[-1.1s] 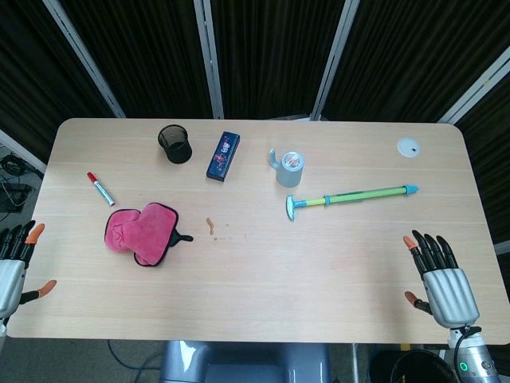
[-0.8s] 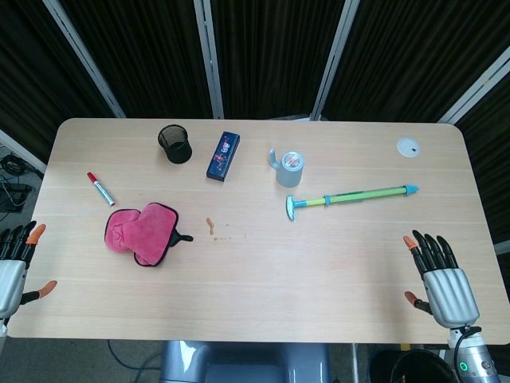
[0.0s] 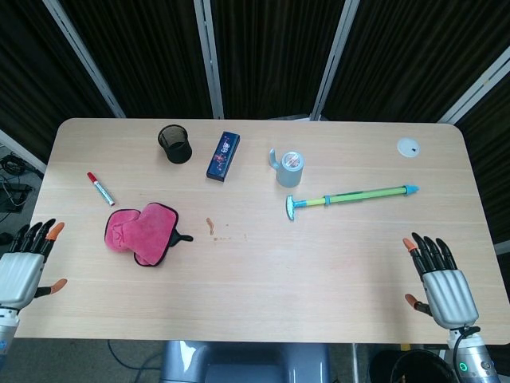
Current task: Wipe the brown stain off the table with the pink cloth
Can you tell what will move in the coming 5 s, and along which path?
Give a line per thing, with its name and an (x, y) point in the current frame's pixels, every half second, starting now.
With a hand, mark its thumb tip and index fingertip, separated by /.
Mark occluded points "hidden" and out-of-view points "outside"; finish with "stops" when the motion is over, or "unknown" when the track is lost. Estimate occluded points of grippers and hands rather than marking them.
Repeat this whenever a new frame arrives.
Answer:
pink cloth with black trim: (145, 233) (145, 233) (145, 233) (144, 232) (180, 223) (223, 238) (233, 244) (199, 228) (190, 227) (228, 242) (243, 242)
left robot hand: (66, 280)/(63, 223) (96, 260)/(106, 208) (128, 249)/(139, 203) (130, 246)/(138, 217) (162, 239)/(173, 214) (205, 251)/(218, 228) (217, 253)/(228, 232) (182, 239)/(190, 214) (173, 238)/(182, 215) (211, 251)/(223, 230) (226, 250)/(238, 229)
right robot hand: (406, 294)/(403, 239) (404, 294)/(402, 238) (406, 293)/(406, 236) (406, 292)/(405, 236) (406, 291)/(406, 234) (409, 291)/(411, 233) (413, 288)/(416, 231) (409, 290)/(410, 234) (409, 290)/(411, 233) (412, 289)/(417, 232) (415, 289)/(420, 231)

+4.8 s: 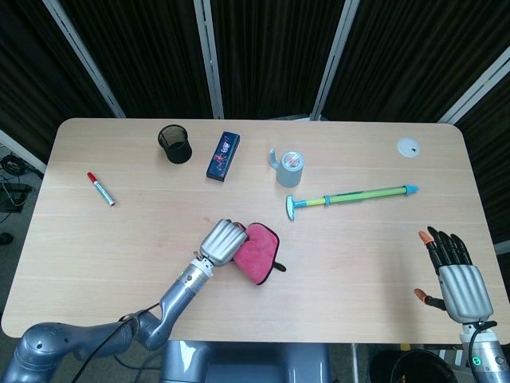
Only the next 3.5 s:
pink cloth with black trim: (251, 251) (231, 227) (218, 219) (235, 229) (244, 239) (187, 223) (139, 242) (119, 264)
left robot hand: (233, 259)/(246, 239) (215, 237)/(226, 215) (202, 229)/(212, 207) (219, 237)/(231, 217) (226, 247)/(240, 227) (170, 234)/(180, 210) (119, 251)/(125, 214) (96, 258)/(88, 202)
right robot hand: (414, 290)/(420, 231) (415, 289)/(420, 231) (419, 289)/(424, 231) (423, 288)/(430, 231) (420, 290)/(425, 232) (412, 292)/(414, 235) (405, 297)/(403, 240) (405, 297)/(403, 240)

